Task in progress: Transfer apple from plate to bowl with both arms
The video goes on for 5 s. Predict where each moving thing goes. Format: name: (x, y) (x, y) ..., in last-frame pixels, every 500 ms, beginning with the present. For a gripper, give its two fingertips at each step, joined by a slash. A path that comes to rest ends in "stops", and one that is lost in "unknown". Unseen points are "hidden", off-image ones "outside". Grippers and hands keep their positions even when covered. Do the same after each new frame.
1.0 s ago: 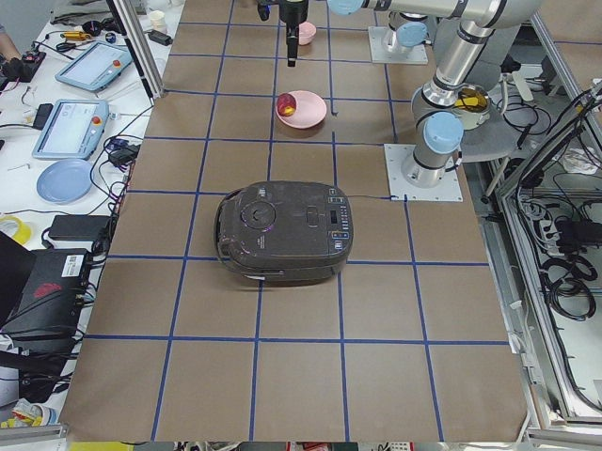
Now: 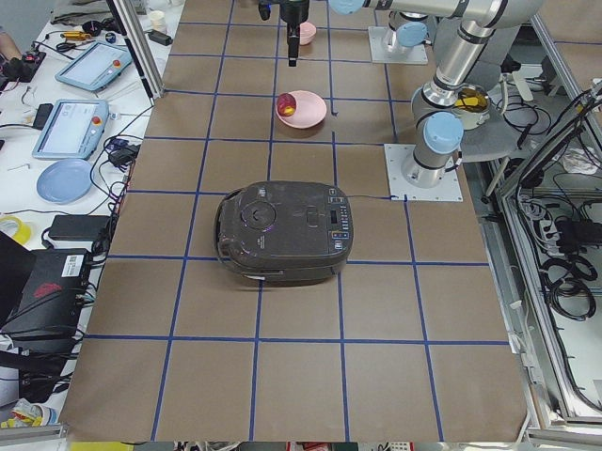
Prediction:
left gripper: (293, 67)/(293, 60) (293, 67)/(293, 60) (293, 67)/(293, 60) (293, 67)/(293, 60) (291, 67)/(291, 60) (288, 67)/(288, 61) (285, 70)/(285, 63) (284, 88)/(284, 80) (287, 106)/(286, 98) stops

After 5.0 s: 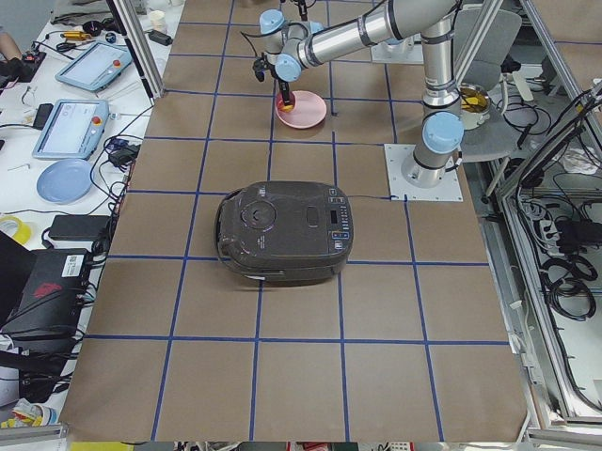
red-yellow apple: (286, 101) (283, 83) (282, 69) (283, 67) (284, 63) (287, 60) (292, 65) (298, 69) stops
small pink bowl: hidden hidden (299, 60) (299, 68) (299, 73) stops
left gripper: (287, 105)/(286, 98) (284, 87)/(283, 79) (282, 74)/(282, 66) (283, 71)/(283, 63) (286, 67)/(284, 59) (290, 64)/(285, 58) (296, 68)/(291, 62) (302, 72)/(297, 66) (300, 70)/(295, 64) (294, 67)/(291, 60) (288, 63)/(287, 56)
right gripper: (305, 27)/(305, 24) (301, 43)/(301, 40) (299, 56)/(299, 52) (298, 63)/(298, 58) (296, 57)/(296, 52) (293, 38)/(293, 33) outside outside outside outside outside

